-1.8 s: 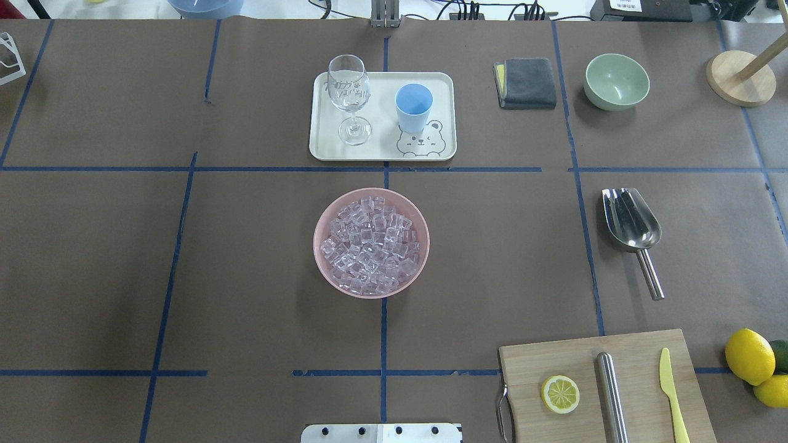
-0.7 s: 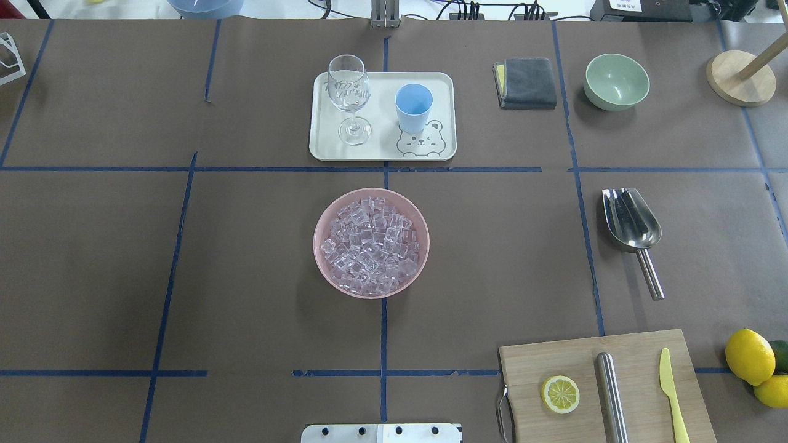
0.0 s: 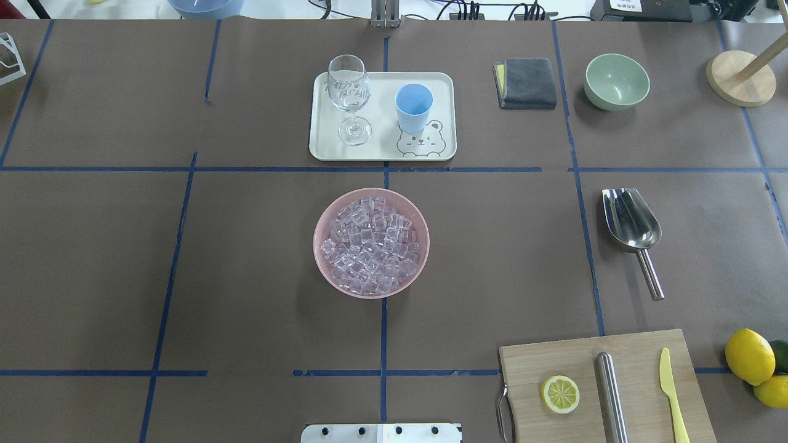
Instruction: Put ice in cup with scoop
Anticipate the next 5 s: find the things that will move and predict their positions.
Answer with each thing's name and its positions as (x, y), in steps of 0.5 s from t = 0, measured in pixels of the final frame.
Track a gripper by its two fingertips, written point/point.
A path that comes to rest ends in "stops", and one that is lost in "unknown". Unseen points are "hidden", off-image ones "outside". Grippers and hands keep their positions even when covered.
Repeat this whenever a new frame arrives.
metal scoop: (633, 231) (633, 231) (633, 231) (633, 231) (633, 231) (633, 231) (633, 231) (633, 231) (632, 229) (638, 197) (634, 166)
robot's left gripper: outside/(1, 123) (66, 118)/(90, 143) (131, 132)/(152, 159) (172, 150)/(194, 175) (178, 155)/(201, 179) stops
robot's right gripper: outside (725, 148)/(771, 149) (671, 201)/(721, 201) (637, 257)/(685, 257) (631, 278)/(677, 274) (626, 279)/(670, 273) (623, 277)/(658, 273) (626, 277)/(654, 274) (636, 277)/(646, 276) (637, 249)/(648, 248) (635, 220)/(646, 219)

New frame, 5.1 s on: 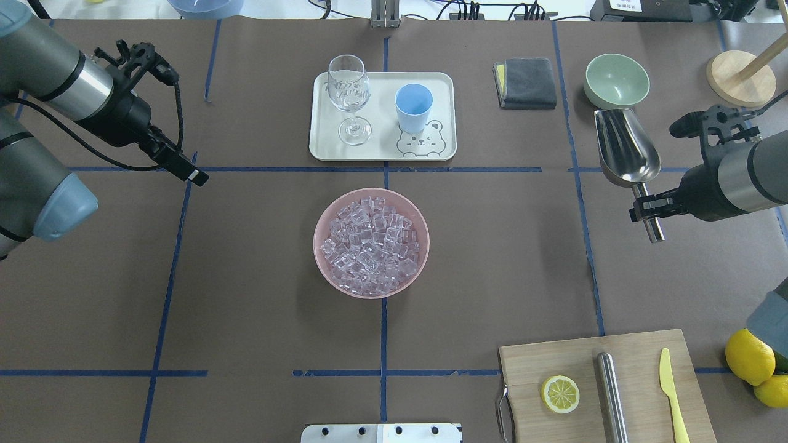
metal scoop: (630, 160) (606, 148) (574, 134) (555, 155) (537, 182) (517, 211) (502, 216) (489, 210) (478, 203) (475, 202) (471, 201)
robot's left gripper: (181, 157)/(204, 181) (185, 160)/(208, 185) (188, 159)/(211, 184) (216, 164)/(236, 193) (271, 197)/(280, 235) (296, 211)/(293, 255) (304, 218)/(300, 262) (307, 228)/(300, 271) (308, 228)/(303, 270) (312, 215)/(312, 258) (317, 216)/(321, 258)
robot's right gripper: (632, 217)/(643, 215) (619, 202)/(629, 198) (603, 183)/(612, 176) (596, 197)/(602, 186) (592, 214)/(597, 202) (576, 241)/(581, 228) (563, 235)/(566, 222) (554, 224)/(557, 211) (543, 216)/(546, 203) (538, 214)/(541, 201) (536, 213)/(539, 200)

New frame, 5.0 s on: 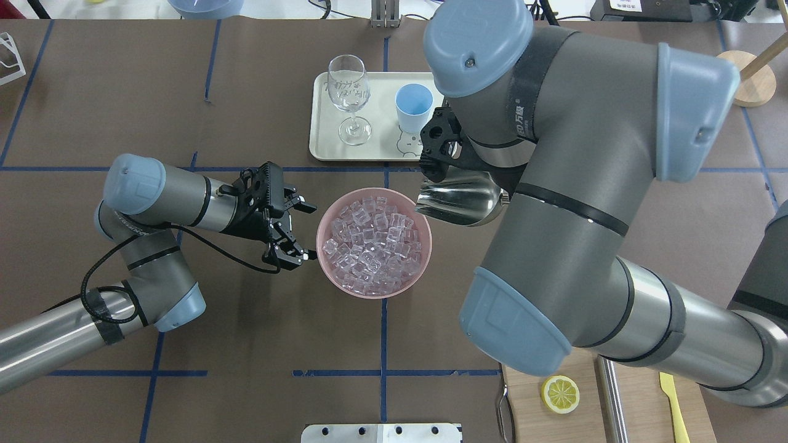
metal scoop: (472, 201) (468, 201) (463, 199) (447, 195) (444, 204) (435, 214) (431, 218) (430, 222) (429, 228) (433, 235) (435, 238)
robot's left gripper: (317, 215)/(321, 257) (318, 226)/(322, 268) (325, 237)/(327, 279) stops
robot's right gripper: (536, 213)/(539, 200) (534, 214)/(537, 201) (520, 209)/(523, 196) (497, 199)/(501, 186) (498, 206)/(501, 193) (491, 213)/(492, 200) (485, 215)/(485, 202) (487, 220)/(487, 208) (484, 230)/(483, 217) (483, 234)/(483, 222) (492, 238)/(491, 226)

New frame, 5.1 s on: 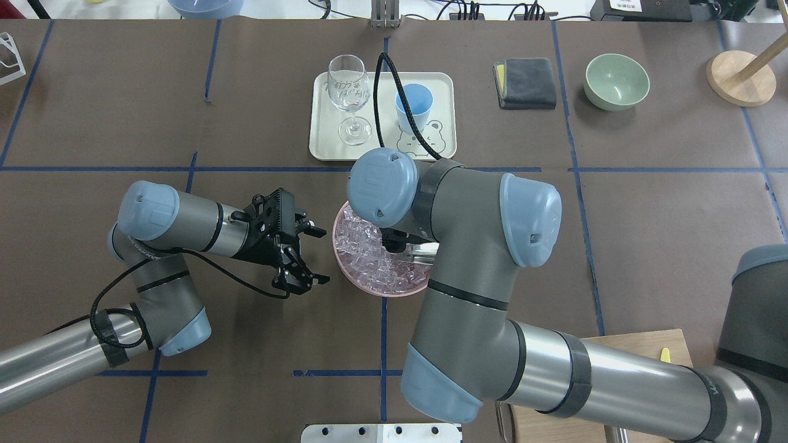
metal scoop: (436, 239) (435, 239) (431, 236) (426, 233) (423, 230) (420, 226) (419, 228) (421, 226) (425, 218) (427, 207) (428, 193)
pink bowl of ice: (390, 242) (390, 241) (389, 238) (388, 235) (387, 233) (383, 234) (380, 236) stops
clear ice cubes: (388, 241) (387, 240) (386, 237) (385, 234) (388, 231) (385, 228) (384, 230) (386, 228) (393, 218) (398, 206) (409, 194)
robot's right gripper: (491, 238)/(490, 227) (478, 243)/(478, 232) (473, 242)/(473, 230) (471, 239)/(472, 228) (469, 237)/(470, 226) (468, 234)/(468, 223) (469, 238)/(470, 227) (471, 245)/(471, 234) (481, 232)/(482, 222) (480, 224)/(481, 213) (479, 220)/(480, 209)

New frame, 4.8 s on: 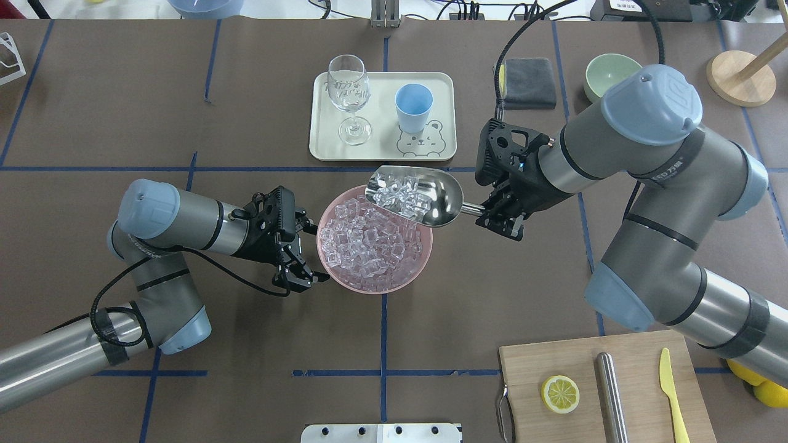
metal scoop: (427, 198) (434, 179) (458, 145) (481, 127) (505, 109) (509, 104) (498, 110) (487, 116) (476, 118) (463, 113) (455, 108)
clear ice cubes: (403, 197) (425, 182) (452, 147) (474, 128) (495, 109) (499, 104) (490, 110) (479, 116) (465, 117) (449, 111) (437, 105)
robot's left gripper: (323, 234)/(326, 276) (314, 222)/(319, 263) (280, 197)/(286, 238) (214, 149)/(226, 188) (118, 85)/(142, 120) (13, 59)/(47, 87) outside/(13, 103) outside/(5, 105) stops
robot's right gripper: (479, 222)/(480, 211) (482, 211)/(484, 200) (508, 183)/(511, 173) (553, 155)/(558, 147) (554, 145)/(561, 138) (546, 148)/(553, 141) (535, 150)/(543, 143) (517, 154)/(525, 147) (501, 153)/(510, 147) (485, 144)/(494, 138) (484, 144)/(494, 137)

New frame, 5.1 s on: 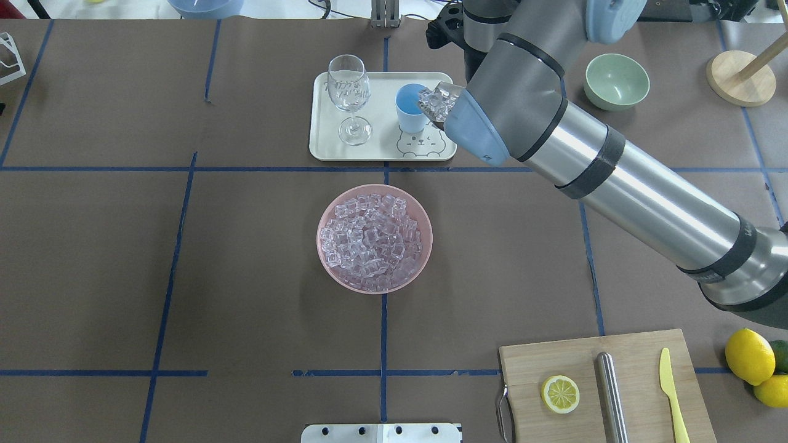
metal scoop: (454, 107) (452, 105) (452, 105) (453, 105) (468, 106) (541, 113) (614, 121) (665, 146) (694, 177) (700, 198) (686, 222)
clear ice cubes: (436, 105) (431, 103) (422, 102) (415, 106) stops
robot's left gripper: outside/(3, 108) outside/(3, 108) outside/(2, 108) outside/(2, 107) outside/(0, 106) outside outside stops
robot's right gripper: (484, 143)/(493, 137) (480, 142)/(490, 136) (481, 142)/(490, 136) (482, 143)/(491, 137) (494, 142)/(504, 136) (569, 136)/(579, 130) (648, 155)/(660, 148) (687, 185)/(700, 180) (715, 225)/(729, 223) (720, 244)/(733, 243) (685, 271)/(697, 271)

